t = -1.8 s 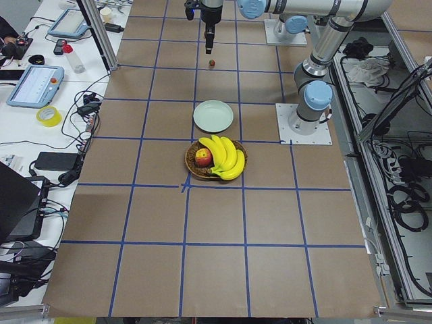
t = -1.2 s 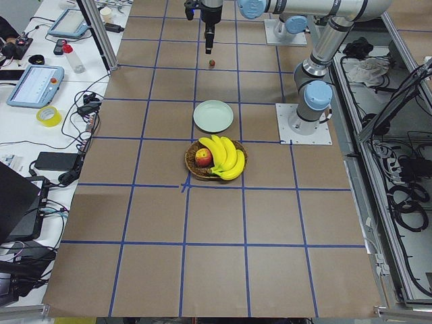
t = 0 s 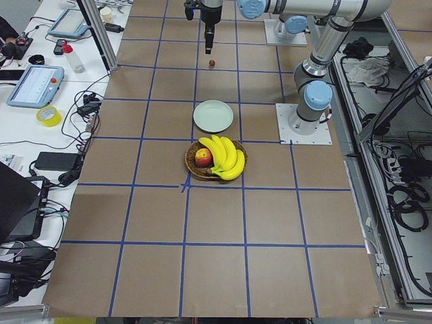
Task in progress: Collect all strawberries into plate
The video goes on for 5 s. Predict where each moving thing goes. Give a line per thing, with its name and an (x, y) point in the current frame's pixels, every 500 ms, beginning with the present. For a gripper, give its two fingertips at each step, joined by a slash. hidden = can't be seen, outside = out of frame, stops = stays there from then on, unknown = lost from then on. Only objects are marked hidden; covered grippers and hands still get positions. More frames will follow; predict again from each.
robot's right gripper: outside outside (217, 1)/outside (216, 9)/(216, 0) (214, 26)/(214, 18) (214, 42)/(213, 34) (214, 51)/(212, 43) (213, 58)/(210, 50) (214, 62)/(211, 54) (215, 64)/(212, 56) (215, 66)/(213, 59)

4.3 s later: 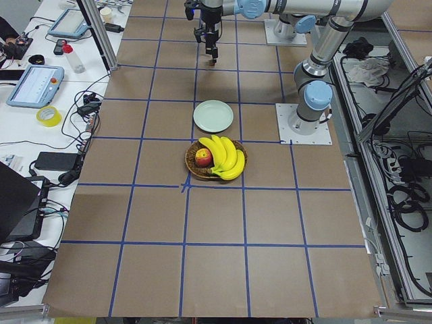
red strawberry: (212, 63) (212, 63) (212, 63) (211, 64) (209, 65) (210, 68) (211, 73) (212, 76) stops
robot's right gripper: (215, 63)/(211, 55) (215, 65)/(212, 58) (215, 66)/(213, 62) (211, 63)/(210, 61) (211, 66)/(210, 64) (215, 75)/(213, 73) (215, 77)/(214, 75) (213, 75)/(211, 70) (207, 65)/(205, 56) (200, 44)/(202, 34) (205, 42)/(207, 33)

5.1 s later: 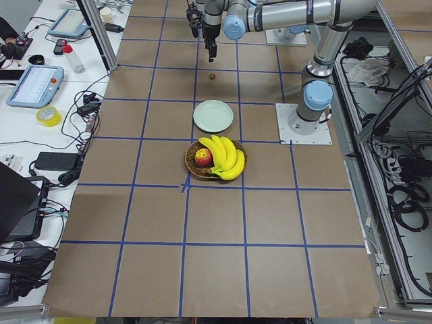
red strawberry: (213, 76) (213, 76) (213, 76) (213, 76) (213, 76) (213, 76) (212, 82) (211, 87) (210, 93) (209, 101) (208, 108)
robot's left gripper: (211, 63)/(207, 50) (209, 73)/(205, 61) (209, 78)/(206, 67) (213, 80)/(210, 70) (216, 81)/(214, 72) (216, 79)/(215, 75) (213, 76)/(212, 72) (211, 80)/(211, 76) (216, 100)/(216, 96) (219, 114)/(218, 110) (217, 117)/(217, 110)
robot's right gripper: (207, 43)/(208, 34) (209, 46)/(208, 36) (209, 47)/(207, 38) (210, 48)/(208, 42) (209, 47)/(208, 44) (203, 44)/(203, 41) (202, 48)/(202, 45) (207, 59)/(206, 56) (211, 72)/(211, 69) (214, 77)/(213, 75) (214, 79)/(214, 76)

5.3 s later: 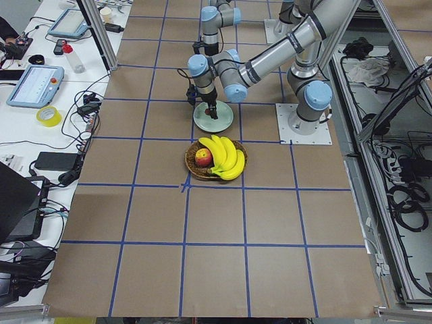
red strawberry: hidden hidden hidden (213, 80) (213, 80) (213, 80) (209, 79) (210, 88) (214, 104) (218, 115) (223, 119)
robot's left gripper: (217, 118)/(215, 106) (212, 112)/(210, 98) (211, 96)/(208, 83) (211, 83)/(207, 71) (212, 84)/(209, 73) (213, 84)/(210, 75) (211, 82)/(210, 78) (204, 84)/(203, 80) (213, 110)/(213, 105) (219, 118)/(218, 109) (213, 111)/(211, 97)
robot's right gripper: (214, 78)/(213, 75) (212, 75)/(211, 68) (205, 56)/(205, 47) (203, 33)/(201, 24) (207, 31)/(202, 23) (208, 34)/(200, 26) (209, 36)/(200, 29) (212, 37)/(203, 30) (210, 37)/(206, 33) (206, 34)/(203, 32) (203, 37)/(201, 34)

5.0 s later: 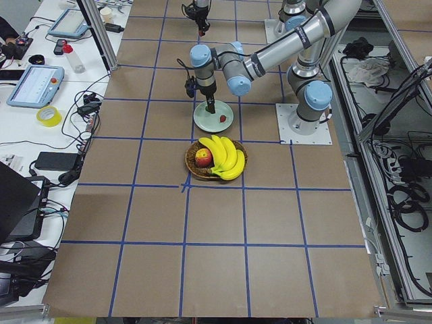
red strawberry: (201, 33) hidden hidden hidden (211, 77) (212, 78) (212, 80) (213, 81) (214, 82) (212, 86) (210, 90)
robot's left gripper: (213, 112)/(211, 98) (206, 93)/(205, 79) (207, 89)/(206, 76) (207, 91)/(206, 77) (208, 91)/(206, 77) (209, 88)/(207, 75) (210, 81)/(208, 69) (212, 78)/(208, 67) (215, 84)/(212, 74) (213, 81)/(211, 77) (206, 80)/(205, 76)
robot's right gripper: (204, 36)/(201, 33) (204, 49)/(202, 46) (209, 66)/(208, 63) (213, 76)/(212, 73) (214, 78)/(212, 74) (213, 71)/(209, 63) (207, 45)/(205, 37) (209, 19)/(207, 11) (213, 5)/outside outside outside

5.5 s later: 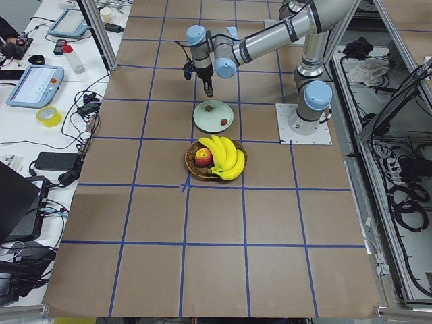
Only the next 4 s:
red strawberry: (209, 94) (210, 105) (211, 117) (209, 124) (210, 125) stops
robot's left gripper: (212, 98)/(212, 94) (222, 114)/(221, 109) (212, 110)/(212, 98) (198, 77)/(199, 62) (196, 51)/(199, 39) (199, 45)/(200, 33) (199, 44)/(201, 31) stops

